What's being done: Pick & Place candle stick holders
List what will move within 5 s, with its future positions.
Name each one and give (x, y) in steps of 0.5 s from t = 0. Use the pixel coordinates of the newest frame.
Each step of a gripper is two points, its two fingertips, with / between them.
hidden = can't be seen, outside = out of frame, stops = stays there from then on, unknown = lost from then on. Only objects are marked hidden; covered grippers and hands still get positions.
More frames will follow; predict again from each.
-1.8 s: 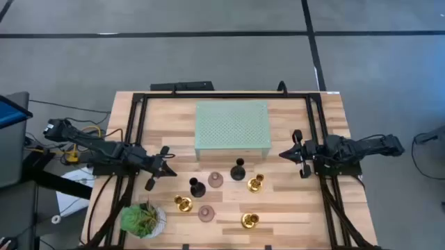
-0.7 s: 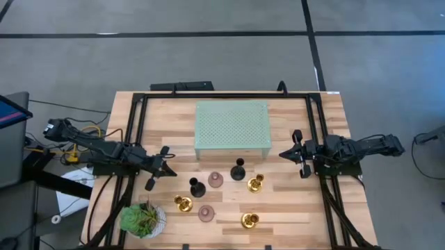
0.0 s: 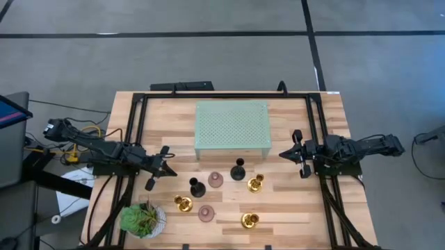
robot's right gripper: (279, 155)/(279, 155) (279, 155)/(279, 155) (279, 155)/(279, 155) (279, 155)/(279, 155) (278, 155)/(278, 155) (273, 167)/(273, 167) (266, 176)/(266, 176) (261, 183)/(261, 183) (256, 185)/(256, 180) stops

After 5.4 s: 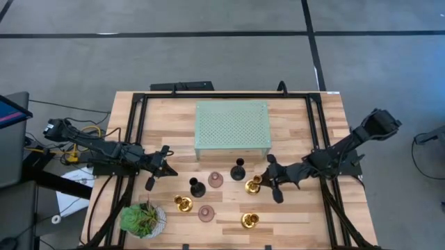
gold candlestick holder: (253, 185) (258, 173) (258, 138) (259, 109) (258, 104) stops
robot's right gripper: (254, 182)/(254, 181) (259, 173)/(259, 172) (258, 132)/(259, 131) (258, 102)/(258, 101) (255, 96)/(256, 96) (256, 98)/(258, 94) (265, 106)/(267, 100) (282, 143)/(282, 138) (280, 163)/(280, 160) (262, 177)/(262, 175) (248, 173)/(249, 170)

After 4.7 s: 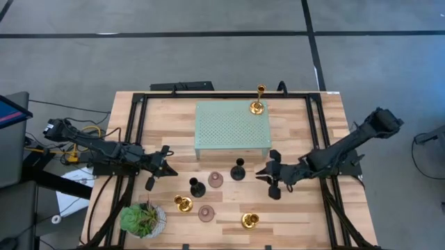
robot's right gripper: (256, 177)/(256, 174) (246, 175)/(247, 172) (244, 174)/(245, 171) (240, 166)/(241, 163) (238, 176)/(240, 168) (239, 174)/(241, 165) (238, 173)/(240, 166) (238, 170)/(240, 164) (238, 170)/(241, 163) (234, 170)/(236, 163) (236, 166)/(236, 166)

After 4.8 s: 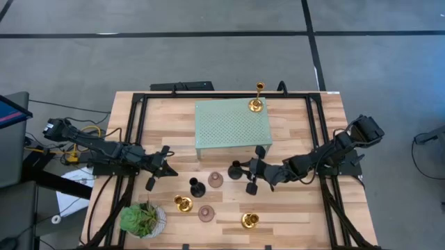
black candlestick holder: (235, 171) (235, 170) (235, 169) (234, 169) (233, 169) (233, 173) (236, 159) (232, 129) (229, 109) stops
robot's right gripper: (236, 168)/(237, 165) (236, 169)/(237, 167) (235, 169)/(237, 163) (234, 167)/(236, 160) (226, 171)/(228, 166) (229, 168)/(229, 168) (234, 158)/(234, 158) (227, 119)/(227, 119) (224, 106)/(224, 106) (227, 98)/(227, 98) (227, 100)/(227, 99)

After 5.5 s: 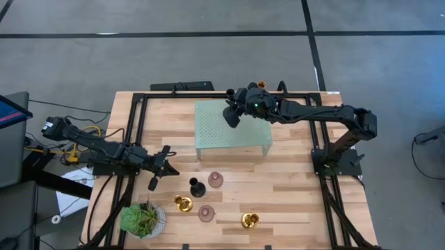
robot's right gripper: (226, 101)/(228, 99) (227, 106)/(232, 100) (228, 114)/(233, 106) (233, 131)/(235, 127) (229, 132)/(229, 132) (223, 125)/(223, 125) (224, 118)/(224, 118) (229, 111)/(229, 111) (231, 109)/(231, 109) (228, 122)/(228, 122) (248, 136)/(248, 136)

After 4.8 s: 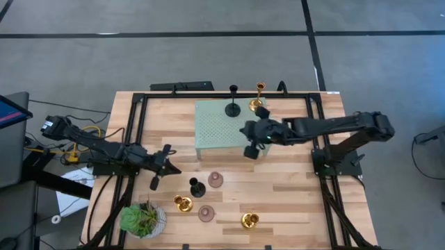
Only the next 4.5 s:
robot's left gripper: (182, 172)/(182, 172) (182, 173)/(182, 174) (186, 177)/(186, 177) (193, 185)/(193, 185) (193, 188)/(193, 188) (194, 186)/(194, 187) (198, 183)/(195, 189) (201, 186)/(199, 191) stops
robot's right gripper: (240, 131)/(240, 131) (255, 150)/(255, 150) (260, 155)/(260, 155) stops

